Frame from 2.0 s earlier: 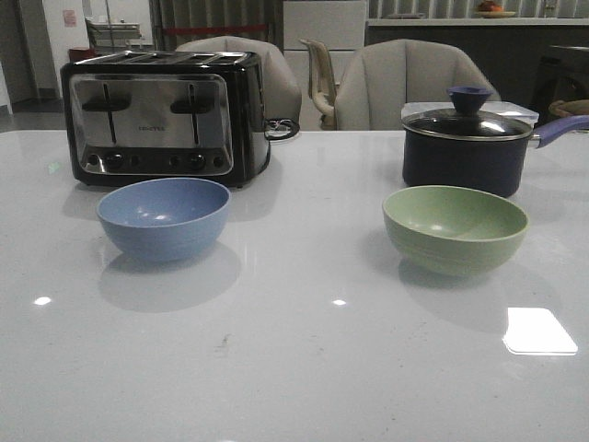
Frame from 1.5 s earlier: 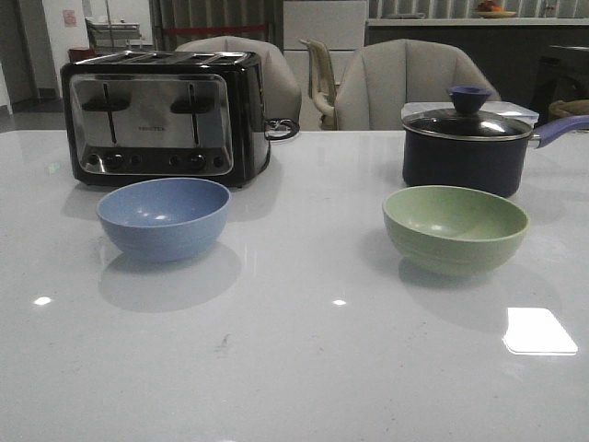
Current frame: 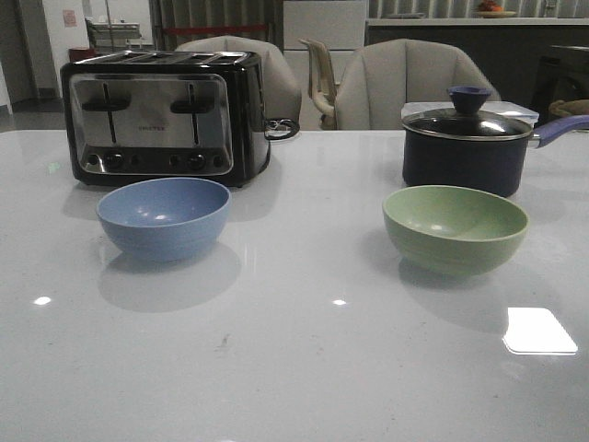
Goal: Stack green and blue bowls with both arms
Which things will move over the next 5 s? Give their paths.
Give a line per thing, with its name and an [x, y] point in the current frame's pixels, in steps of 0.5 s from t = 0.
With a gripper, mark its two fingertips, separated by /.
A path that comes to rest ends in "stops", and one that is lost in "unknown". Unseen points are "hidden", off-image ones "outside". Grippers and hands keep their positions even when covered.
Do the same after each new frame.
green bowl: [456, 230] [456, 230] [456, 230] [455, 229] [446, 205] [394, 210] [312, 301] [301, 306] [296, 308] stops
robot's right gripper: outside outside [560, 206]/outside [486, 227]/[534, 239] [498, 237]/[517, 241] [420, 190]/[438, 192] [356, 293]/[375, 291] [325, 270]/[367, 267] [415, 164]/[463, 158] outside outside

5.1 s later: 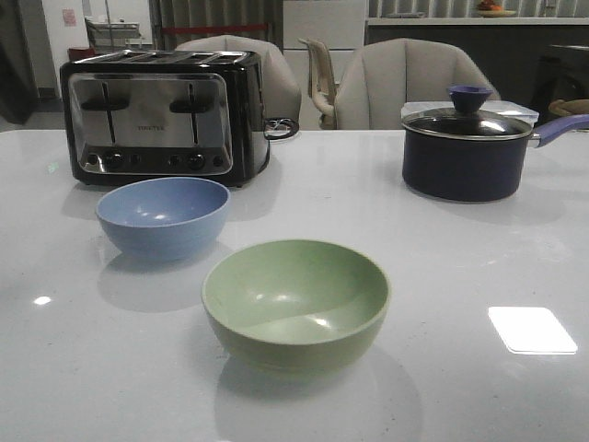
blue bowl: [164, 219] [164, 219] [164, 219] [166, 221] [148, 153] [204, 166] [304, 218] [295, 275] stops
robot's left gripper: outside/[11, 124] [69, 180]/[120, 189] [105, 216]/[149, 224] [123, 217]/[134, 219] [94, 129]/[106, 130] [171, 137]/[183, 138] [248, 193]/[260, 196] [242, 231]/[273, 239] [210, 71]/[262, 73] outside outside

